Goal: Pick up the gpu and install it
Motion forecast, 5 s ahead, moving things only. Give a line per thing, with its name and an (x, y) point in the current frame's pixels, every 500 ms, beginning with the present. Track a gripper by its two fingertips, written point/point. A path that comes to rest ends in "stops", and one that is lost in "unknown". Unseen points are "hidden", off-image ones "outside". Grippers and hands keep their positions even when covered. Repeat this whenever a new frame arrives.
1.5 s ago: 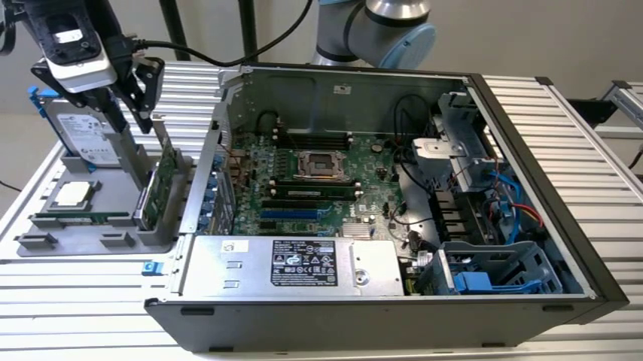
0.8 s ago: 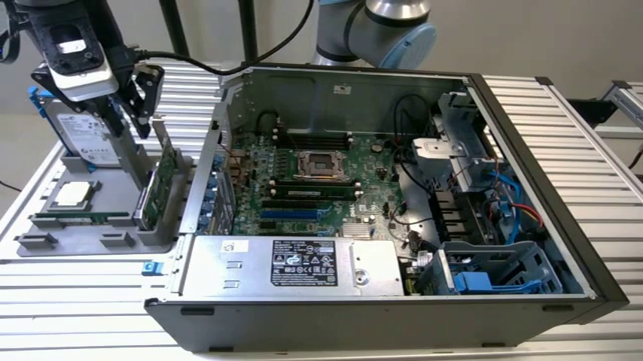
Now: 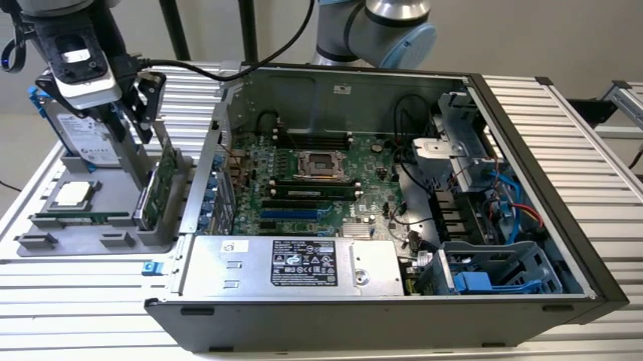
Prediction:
gripper: (162, 135)/(96, 132) (163, 138)/(97, 135) (164, 141)/(99, 138) (165, 143)/(100, 140) (166, 145)/(101, 143) (166, 148)/(103, 145) (167, 150)/(104, 147) (168, 152)/(105, 149) (169, 154)/(106, 151) (170, 156)/(107, 154) (170, 159)/(109, 156)

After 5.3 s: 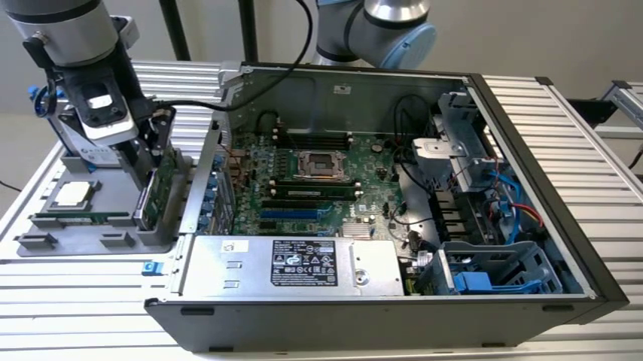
gripper: (171, 160)/(110, 158) (172, 163)/(111, 160) (173, 165)/(112, 163) (174, 168)/(114, 166) (174, 170)/(115, 168) (175, 172)/(116, 170) (176, 173)/(116, 172) (176, 175)/(117, 174) (177, 177)/(119, 176) stops

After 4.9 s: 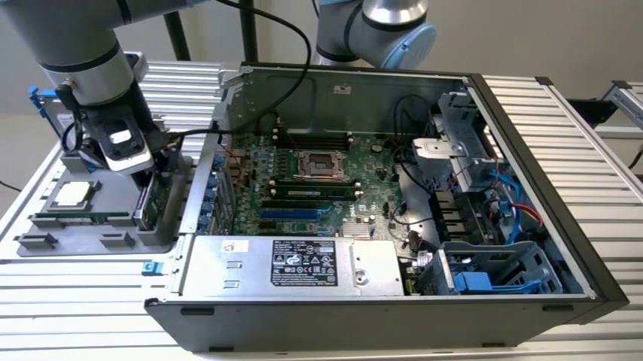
gripper: (178, 181)/(121, 180) (178, 181)/(121, 180) (179, 181)/(121, 181) (153, 186)/(153, 186) stops

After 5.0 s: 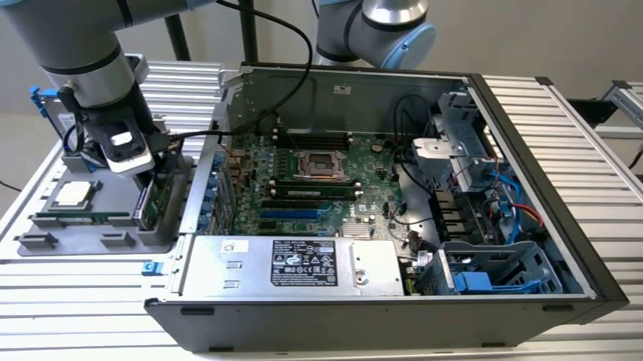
gripper: (153, 187)/(153, 187) (153, 187)/(153, 187) (153, 187)/(153, 187) (152, 185)/(152, 185) (151, 183)/(151, 183) (151, 181)/(151, 181) (150, 179)/(150, 179) (149, 177)/(149, 177) (148, 176)/(148, 176) (147, 173)/(147, 173) (146, 171)/(146, 171)

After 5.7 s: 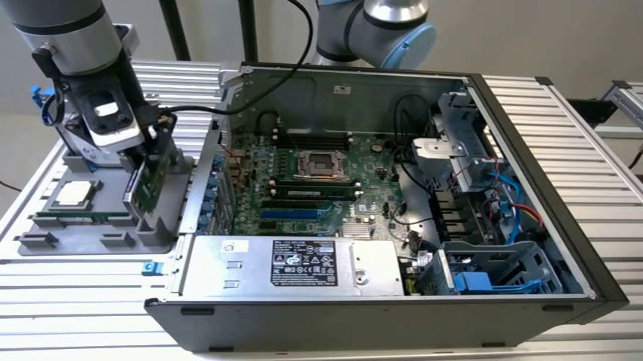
green graphics card: (149, 173) (149, 173) (147, 171) (146, 169) (145, 167) (144, 165) (142, 162) (141, 160) (140, 157) (138, 154) (137, 151)
gripper: (145, 169)/(145, 169) (145, 169)/(145, 169) (144, 168)/(144, 168) (143, 165)/(143, 165) (142, 163)/(142, 163) (141, 160)/(141, 160) (140, 157)/(140, 157) (138, 154)/(138, 154) (137, 152)/(137, 152) (136, 148)/(136, 148) (134, 145)/(134, 145)

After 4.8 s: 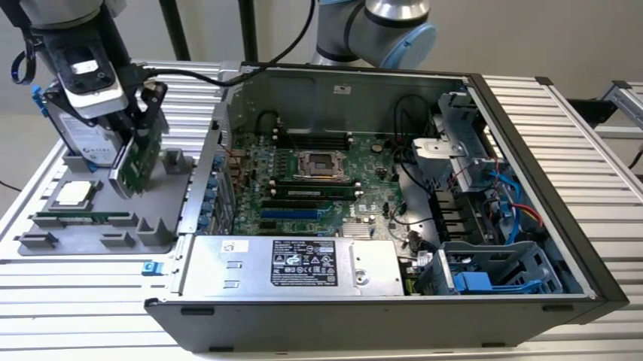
green graphics card: (138, 152) (136, 149) (134, 146) (133, 143) (132, 140) (130, 136) (128, 133) (126, 128) (123, 124) (121, 119) (118, 114)
gripper: (135, 146)/(135, 146) (133, 143)/(133, 143) (131, 139)/(131, 139) (130, 136)/(130, 136) (128, 132)/(128, 132) (126, 128)/(126, 128) (125, 125)/(125, 125) (123, 120)/(123, 120) (121, 115)/(121, 115) (118, 110)/(118, 110) (116, 105)/(116, 105)

